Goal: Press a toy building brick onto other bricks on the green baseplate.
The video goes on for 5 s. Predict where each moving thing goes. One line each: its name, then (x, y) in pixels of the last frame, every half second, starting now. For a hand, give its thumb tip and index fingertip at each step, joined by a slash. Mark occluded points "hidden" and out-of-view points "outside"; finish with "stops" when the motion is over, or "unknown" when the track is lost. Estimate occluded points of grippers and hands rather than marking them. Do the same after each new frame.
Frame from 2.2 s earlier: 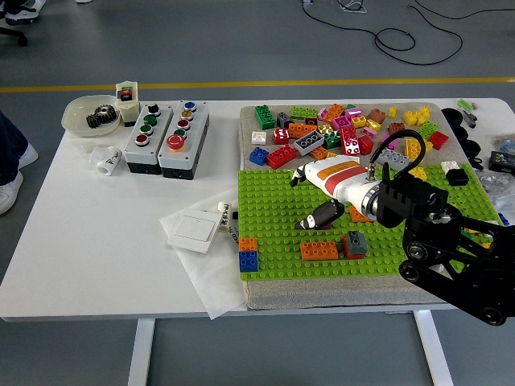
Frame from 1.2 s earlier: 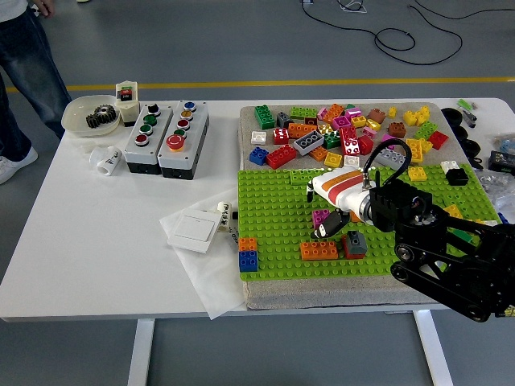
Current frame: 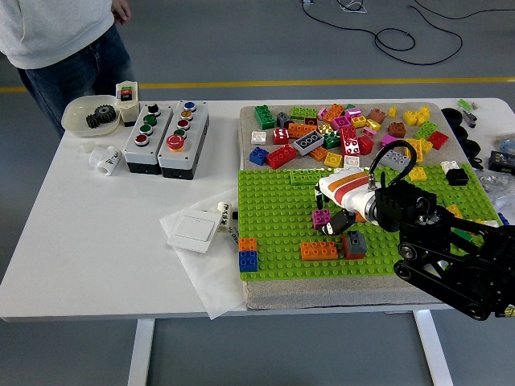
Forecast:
magenta square toy brick: (321, 219) (320, 218) (319, 217) (316, 208) (339, 191) (344, 211) (343, 222) (343, 229) (334, 229) (307, 232) (296, 235)
five-fingered robot hand: (320, 230)/(320, 207) (319, 229)/(321, 207) (317, 228)/(320, 207) (315, 219)/(319, 198) (336, 202)/(341, 179) (340, 222)/(345, 199) (340, 234)/(343, 210) (340, 240)/(343, 216) (332, 241)/(334, 216) (306, 244)/(307, 220) (294, 246)/(296, 223)
human hand on the left: outside outside outside outside outside outside (272, 103)/(269, 119) (326, 210)/(321, 239) (329, 176)/(322, 202) (236, 99)/(229, 107) (181, 98)/(168, 100)
human hand on the right: (124, 18)/(128, 19) (176, 35)/(179, 37) (266, 41)/(264, 45) (301, 60)/(304, 62) (362, 96)/(369, 97) (385, 98)/(391, 99) (389, 99)/(403, 100) (391, 101)/(410, 101) stops

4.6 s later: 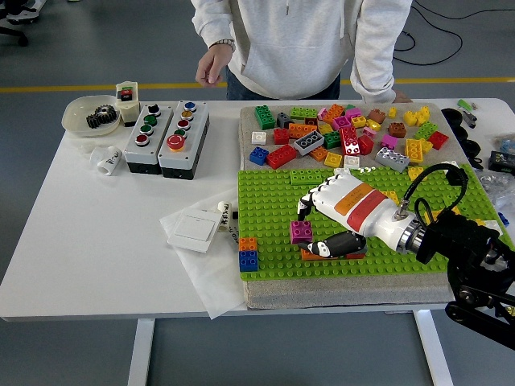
magenta square toy brick: (301, 232) (296, 235) (303, 238) (307, 242) (313, 243) (314, 245) (311, 249) stops
five-fingered robot hand: (299, 244)/(301, 220) (294, 246)/(296, 223) (300, 249)/(303, 227) (305, 253)/(306, 230) (310, 253)/(311, 231) (311, 255)/(313, 233) (310, 259)/(310, 237) (310, 259)/(311, 237) (310, 260)/(311, 238) (312, 263)/(309, 236) (314, 271)/(304, 233)
human hand on the left: (212, 81)/(205, 85) (179, 100)/(165, 101) stops

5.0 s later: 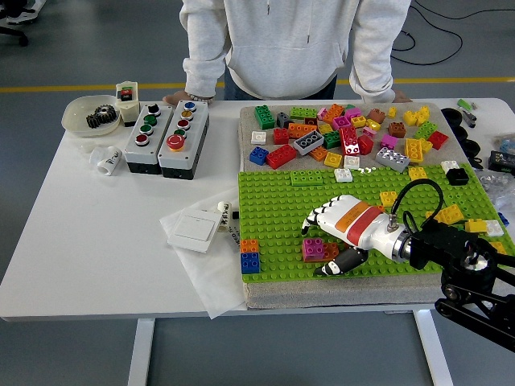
five-fingered robot hand: (315, 272)/(303, 233) (308, 258)/(297, 213) (298, 256)/(290, 203) (284, 289)/(284, 252) (276, 293)/(278, 260) (273, 289)/(278, 259) (279, 293)/(284, 264) (285, 296)/(289, 266) (291, 293)/(295, 262) stops
human hand on the left: (179, 102)/(164, 101) (173, 79)/(165, 82) (137, 14)/(145, 26) (80, 9)/(87, 18) outside outside outside outside outside outside outside
human hand on the right: (393, 101)/(411, 101) (384, 96)/(399, 96) (319, 77)/(326, 79) (176, 73)/(181, 72) outside outside outside outside outside outside outside

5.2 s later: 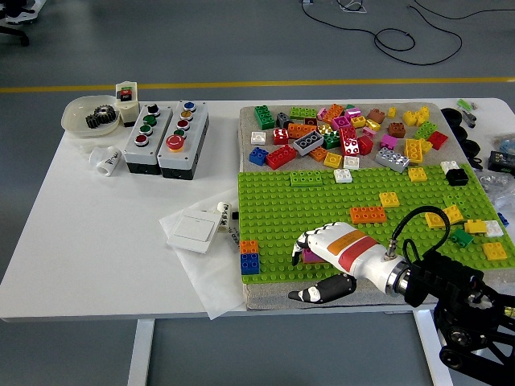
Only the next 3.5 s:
five-fingered robot hand: (289, 295)/(294, 265) (288, 297)/(293, 265) (287, 280)/(293, 247) (314, 172)/(326, 147) (397, 92)/(397, 80) (430, 93)/(417, 91) (443, 94)/(427, 96) (443, 93)/(427, 96)

